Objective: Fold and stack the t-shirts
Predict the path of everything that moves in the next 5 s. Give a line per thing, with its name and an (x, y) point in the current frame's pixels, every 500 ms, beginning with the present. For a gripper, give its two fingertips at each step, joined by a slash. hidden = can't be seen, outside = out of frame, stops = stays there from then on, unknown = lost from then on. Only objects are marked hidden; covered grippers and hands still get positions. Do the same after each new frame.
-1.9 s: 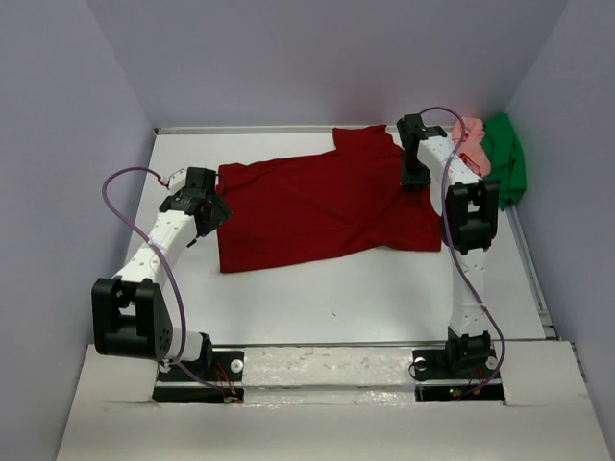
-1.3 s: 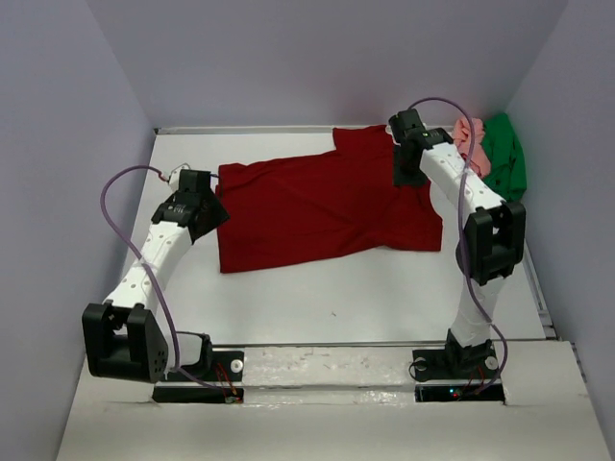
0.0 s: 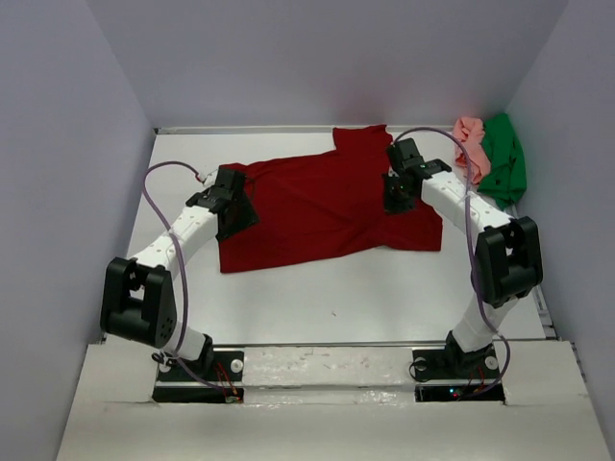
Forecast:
robot's left gripper: (231, 234)/(252, 224) (220, 246)/(237, 238) (220, 247)/(229, 243) (223, 241)/(227, 239) (223, 241)/(223, 241) (213, 227)/(213, 227) (213, 224)/(213, 224) (197, 240)/(218, 225) (225, 215)/(226, 215) (255, 223)/(255, 223) (270, 234)/(270, 234)
robot's right gripper: (388, 213)/(388, 213) (392, 209)/(392, 209) (393, 212)/(393, 212) (393, 212)/(393, 212) (393, 212)/(393, 212) (392, 215)/(392, 215) (392, 215)/(392, 215) (393, 217)/(393, 217) (391, 221)/(391, 221) (386, 226)/(386, 226) (381, 230)/(381, 230)

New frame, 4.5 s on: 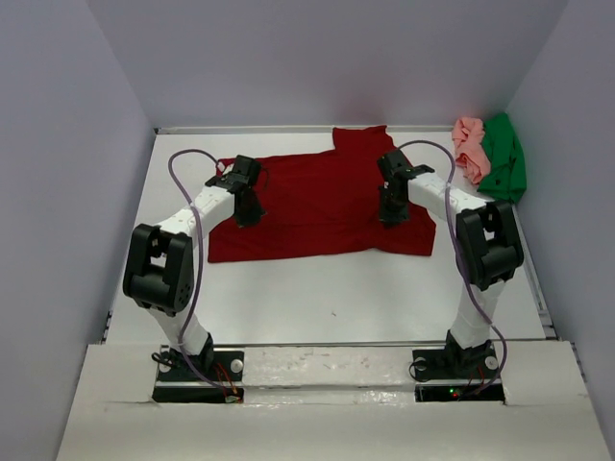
red t-shirt: (323, 202) (323, 202) (323, 206) (323, 223) (323, 230) stops
robot's left gripper: (255, 223)/(255, 223) (270, 234)/(270, 234) (267, 238)/(267, 238) (259, 256)/(259, 256) (247, 257)/(247, 257) (248, 243)/(248, 243) (252, 242)/(252, 242) (253, 236)/(253, 236) (257, 201)/(258, 200) (219, 178)/(235, 169) (230, 171)/(246, 163)
robot's right gripper: (386, 226)/(386, 226) (381, 230)/(381, 230) (382, 237)/(382, 237) (385, 262)/(385, 262) (390, 276)/(390, 276) (378, 229)/(390, 230) (378, 237)/(389, 237) (404, 226)/(404, 226) (415, 189)/(415, 189) (407, 154)/(422, 158) (416, 160)/(431, 166)

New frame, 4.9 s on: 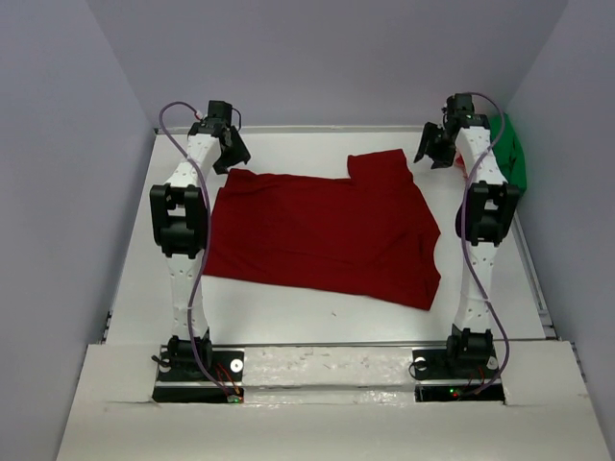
robot's left gripper: (229, 172)/(245, 163) (229, 172)/(245, 163) (234, 188)/(249, 179) (235, 177)/(250, 168) (237, 178)/(252, 168) (238, 178)/(252, 168) (239, 177)/(253, 168) (232, 175)/(247, 166) (212, 187)/(232, 178) (220, 176)/(237, 167) (226, 176)/(242, 167)
robot's right gripper: (414, 161)/(429, 166) (404, 161)/(416, 166) (400, 159)/(408, 165) (397, 153)/(404, 160) (397, 154)/(403, 161) (401, 153)/(409, 160) (400, 156)/(404, 161) (394, 160)/(394, 160) stops

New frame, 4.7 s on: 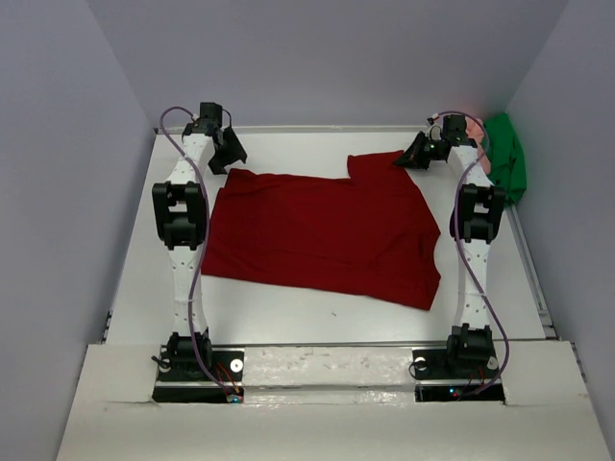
red t-shirt: (323, 232) (323, 232) (323, 232) (323, 232) (323, 232) (323, 224) (323, 221) (323, 220) (323, 220) (323, 226) (323, 231)
robot's left gripper: (227, 172)/(244, 163) (223, 176)/(239, 166) (229, 173)/(241, 166) (235, 170)/(235, 170) (231, 173)/(231, 173) (222, 165)/(222, 165) (216, 172)/(216, 172) (210, 170)/(210, 170) (211, 181)/(211, 181) (209, 184)/(209, 184) (211, 199)/(211, 199)
robot's right gripper: (394, 164)/(394, 164) (395, 164)/(395, 164) (395, 165)/(395, 165) (395, 165)/(395, 165) (402, 160)/(402, 160) (410, 141)/(410, 141) (417, 135)/(417, 135) (418, 146)/(418, 146) (414, 150)/(414, 150) (413, 160)/(413, 160) (416, 183)/(416, 183)

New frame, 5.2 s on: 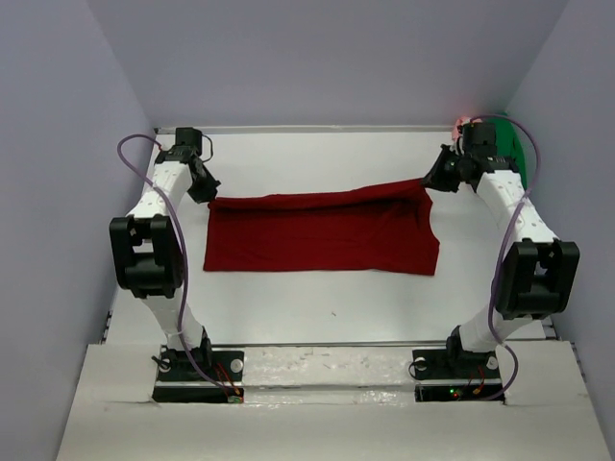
red t-shirt: (323, 231) (323, 233) (323, 234) (323, 234) (323, 234) (323, 234) (323, 234) (323, 234) (323, 234) (322, 231) (323, 205)
robot's left gripper: (212, 199)/(212, 199) (216, 206)/(216, 206) (203, 214)/(225, 199) (204, 213)/(225, 199) (215, 221)/(235, 210) (205, 230)/(225, 219) (212, 220)/(221, 215) (211, 217)/(223, 210) (219, 217)/(225, 214) (223, 214)/(223, 214) (208, 135)/(208, 135)
robot's right gripper: (420, 183)/(420, 183) (419, 191)/(419, 191) (416, 194)/(416, 194) (412, 213)/(412, 213) (410, 209)/(410, 209) (410, 207)/(410, 207) (409, 207)/(409, 207) (409, 207)/(409, 207) (408, 207)/(408, 207) (408, 205)/(408, 205) (438, 118)/(438, 118)

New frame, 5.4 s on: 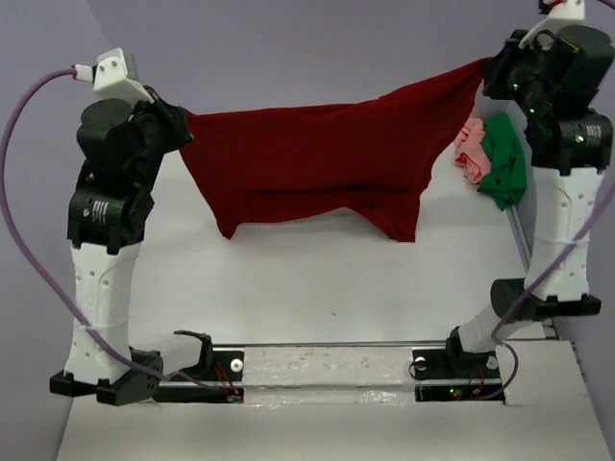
red t-shirt: (331, 158) (359, 226) (354, 292) (344, 255) (333, 202) (331, 204) (329, 208) (327, 211) stops
robot's left gripper: (181, 108)/(181, 108) (81, 111)/(81, 111) (125, 109)/(125, 109) (222, 158)/(222, 158) (233, 145)/(233, 145) (231, 141)/(231, 141) (225, 149)/(225, 149) (221, 161)/(232, 155) (218, 158)/(231, 152) (226, 157)/(230, 155) (230, 185)/(239, 180)
robot's right gripper: (489, 61)/(489, 61) outside (594, 96)/(594, 96) (438, 92)/(438, 92) (417, 104)/(417, 104) (415, 121)/(415, 121) (417, 127)/(417, 127) (410, 148)/(412, 148) (404, 153)/(424, 153) (403, 173)/(409, 173) (394, 186)/(409, 187)

